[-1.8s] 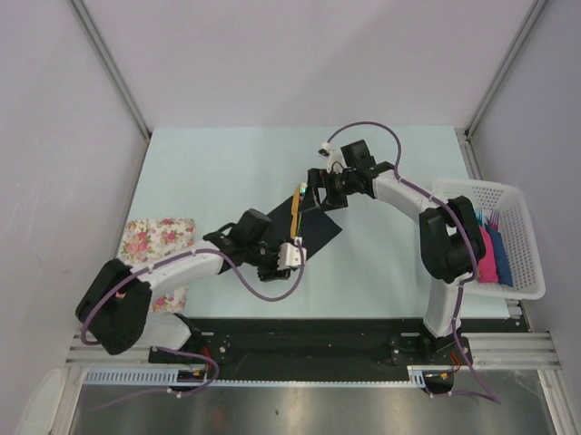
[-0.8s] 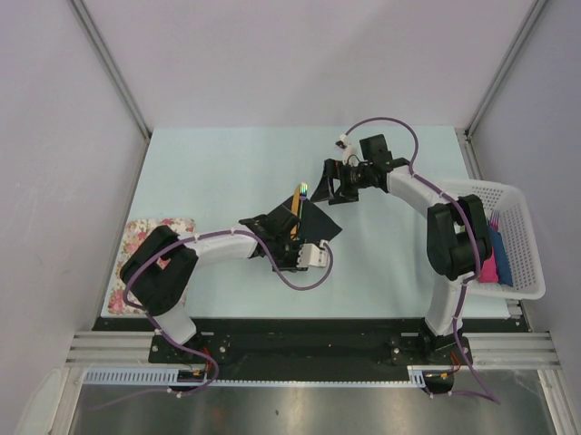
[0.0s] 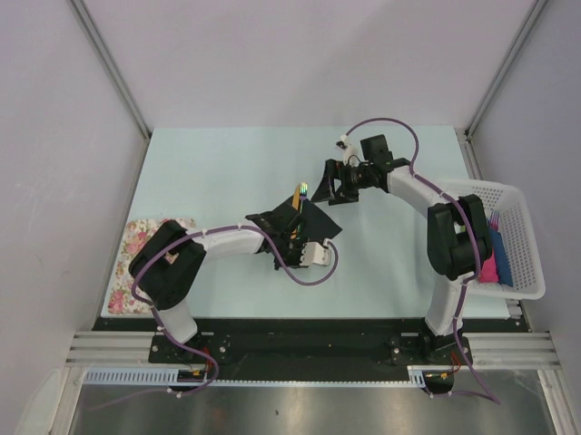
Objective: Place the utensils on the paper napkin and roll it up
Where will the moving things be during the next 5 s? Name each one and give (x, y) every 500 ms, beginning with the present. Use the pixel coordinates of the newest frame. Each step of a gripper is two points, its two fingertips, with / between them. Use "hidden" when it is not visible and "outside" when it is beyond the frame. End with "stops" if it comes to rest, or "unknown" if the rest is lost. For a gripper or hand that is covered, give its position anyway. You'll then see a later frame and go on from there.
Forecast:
robot's left gripper: (297, 268)/(297, 268) (301, 268)/(301, 268) (302, 243)/(302, 243) (301, 233)/(301, 233) (300, 228)/(300, 228) (299, 223)/(299, 223) (300, 221)/(300, 221) (295, 214)/(297, 220) (286, 237)/(289, 238) (287, 242)/(290, 241) (280, 239)/(282, 239)
robot's right gripper: (313, 200)/(329, 203) (314, 200)/(330, 203) (312, 201)/(328, 204) (312, 207)/(325, 209) (313, 223)/(321, 227) (312, 227)/(316, 229) (307, 234)/(309, 235) (309, 241)/(310, 241) stops

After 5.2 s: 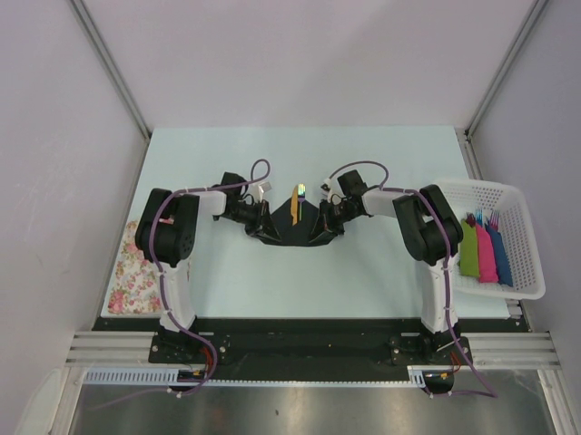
robot's left gripper: (279, 240)/(280, 239) (279, 240)/(279, 240) (279, 240)/(279, 240) (279, 240)/(279, 240) (279, 240)/(279, 240) (279, 239)/(280, 239) (295, 223)/(297, 223) (300, 229)/(301, 228) stops
robot's right gripper: (310, 241)/(310, 241) (306, 242)/(306, 242) (313, 243)/(313, 243) (319, 245)/(319, 245) (311, 237)/(312, 238) (308, 237)/(309, 237) (307, 235)/(308, 235) (308, 234)/(308, 235) (307, 235)/(308, 235) (307, 235)/(308, 235) (313, 225)/(319, 227)

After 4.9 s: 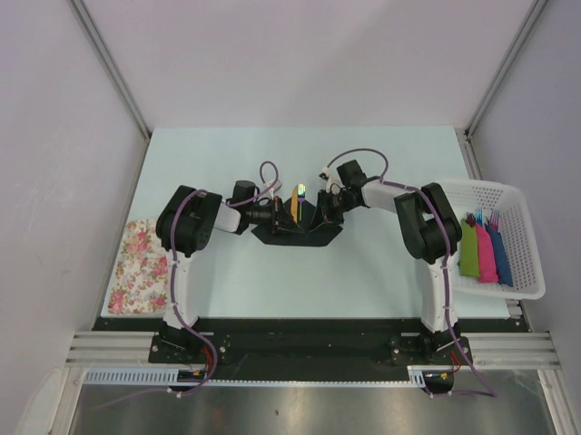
black paper napkin: (298, 223) (298, 223) (296, 223) (293, 223) (293, 223) (289, 223) stops
robot's left gripper: (303, 230)/(303, 230) (303, 230)/(303, 230) (302, 230)/(302, 230) (302, 230)/(302, 230) (302, 230)/(302, 230) (302, 230)/(302, 230) (302, 229)/(302, 229) (298, 225)/(300, 224) (284, 230)/(288, 227) (279, 231)/(285, 229) (285, 234)/(289, 233)
robot's right gripper: (310, 230)/(311, 230) (328, 216)/(343, 220) (316, 224)/(327, 231) (309, 219)/(315, 234) (313, 225)/(320, 234) (307, 225)/(307, 225) (304, 229)/(304, 229) stops

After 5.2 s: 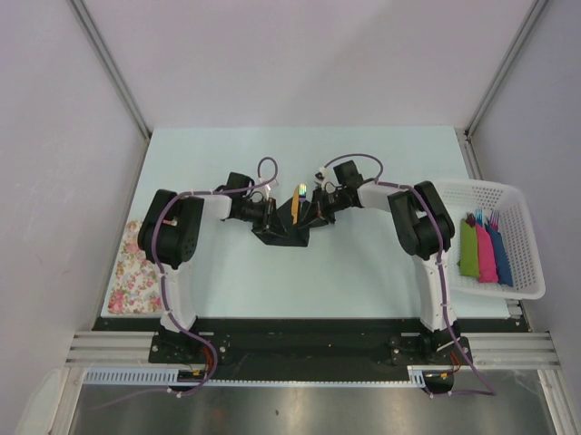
robot's left gripper: (287, 236)/(288, 236) (289, 235)/(289, 235) (289, 235)/(289, 235) (289, 235)/(289, 235) (281, 232)/(286, 231) (266, 225)/(276, 222) (270, 222)/(279, 219) (271, 226)/(279, 223) (279, 225)/(280, 225) (276, 229)/(276, 229) (276, 229)/(276, 229)
robot's right gripper: (299, 228)/(299, 228) (296, 228)/(296, 228) (291, 229)/(291, 229) (288, 228)/(288, 228) (288, 230)/(288, 230) (283, 223)/(288, 229) (280, 217)/(288, 228) (280, 217)/(287, 227) (281, 217)/(287, 226) (289, 212)/(295, 220) (298, 206)/(299, 206)

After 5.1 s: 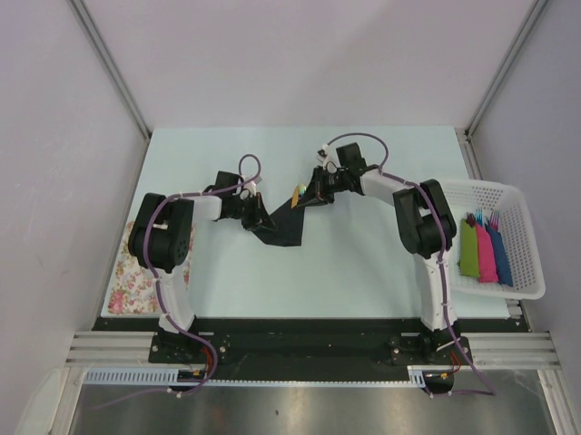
robot's left gripper: (276, 229)/(276, 229) (276, 229)/(276, 229) (275, 229)/(275, 229) (274, 229)/(274, 229) (273, 229)/(273, 229) (266, 226)/(272, 223) (283, 219)/(284, 219) (286, 230)/(286, 230) stops
robot's right gripper: (297, 205)/(298, 205) (289, 209)/(289, 209) (290, 214)/(290, 214) (290, 214)/(290, 214) (287, 218)/(287, 218) (287, 219)/(287, 219) (287, 219)/(287, 219) (288, 218)/(288, 218) (294, 194)/(294, 194) (286, 204)/(286, 204) (287, 216)/(287, 216)

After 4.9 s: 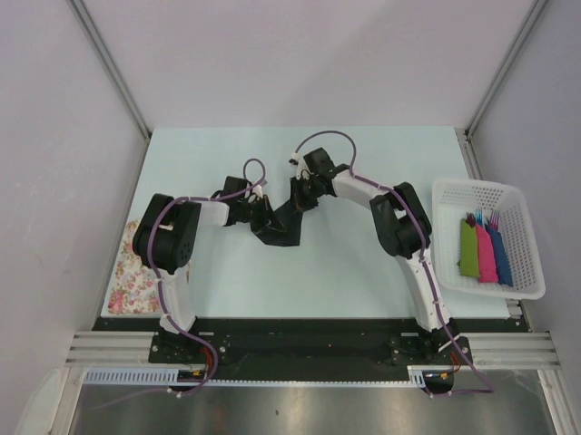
robot's left gripper: (285, 230)/(285, 230) (285, 225)/(287, 224) (286, 232)/(286, 232) (286, 232)/(286, 232) (286, 232)/(286, 232) (289, 232)/(289, 232) (287, 238)/(287, 238) (287, 238)/(287, 238) (287, 238)/(287, 238) (252, 222)/(262, 217) (261, 234)/(271, 228)

